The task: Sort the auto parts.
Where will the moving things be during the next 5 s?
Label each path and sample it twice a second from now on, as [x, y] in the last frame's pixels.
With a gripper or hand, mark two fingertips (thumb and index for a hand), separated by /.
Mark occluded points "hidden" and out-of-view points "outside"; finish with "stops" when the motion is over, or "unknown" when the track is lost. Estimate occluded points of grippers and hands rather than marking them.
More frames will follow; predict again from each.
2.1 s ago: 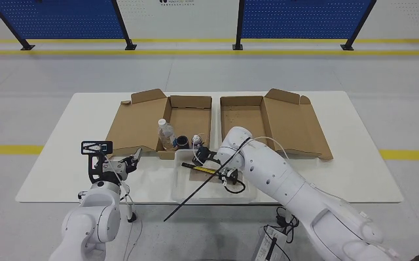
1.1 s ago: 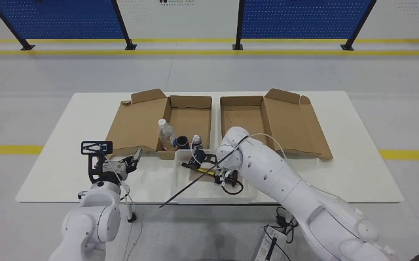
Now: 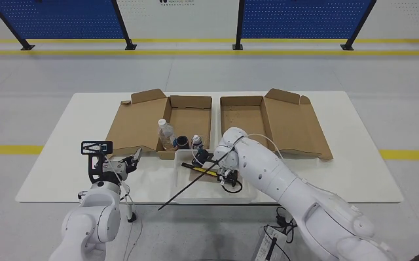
hammer with yellow and black handle: [206, 171] [206, 172] [206, 172] [205, 171] [204, 171] [202, 170] [197, 168] [195, 165] [195, 161] [195, 154] [196, 149]
right gripper: [221, 183]/[225, 165] [220, 183]/[225, 166] [219, 183]/[224, 168] [219, 182]/[223, 169] [218, 181]/[222, 171] [216, 180]/[220, 172] [212, 179]/[216, 171] [209, 177]/[213, 169] [206, 175]/[209, 167] [203, 170]/[205, 163] [202, 168]/[203, 161]

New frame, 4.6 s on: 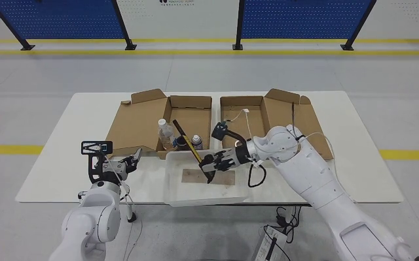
hammer with yellow and black handle: [194, 152] [196, 149] [198, 143] [203, 133] [216, 120] [234, 116] [247, 118] [258, 120] [257, 125] [255, 128] [254, 129]
right gripper: [202, 169]/[204, 162] [202, 168]/[203, 160] [203, 162]/[203, 156] [207, 151]/[207, 145] [216, 137]/[216, 131] [232, 131]/[235, 126] [244, 130]/[248, 128] [253, 131]/[260, 130] [252, 135]/[259, 133] [250, 137]/[258, 136] [249, 138]/[259, 137]
human hand: outside outside outside outside outside outside outside [410, 166]/[412, 180] [401, 172]/[406, 184] [400, 174]/[404, 186] [400, 175]/[405, 187]

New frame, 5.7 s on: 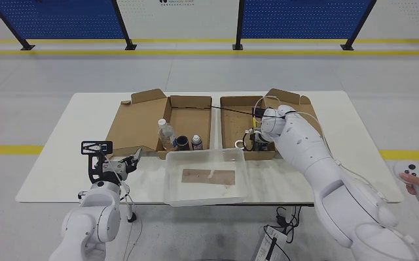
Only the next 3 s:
right gripper: [249, 138]/[261, 138] [246, 136]/[267, 138] [245, 124]/[265, 125] [244, 126]/[262, 127] [243, 128]/[258, 128] [242, 130]/[255, 129] [248, 134]/[257, 135]
human hand: [400, 175]/[407, 187] [401, 174]/[408, 186] [417, 174]/[418, 185] outside outside outside outside

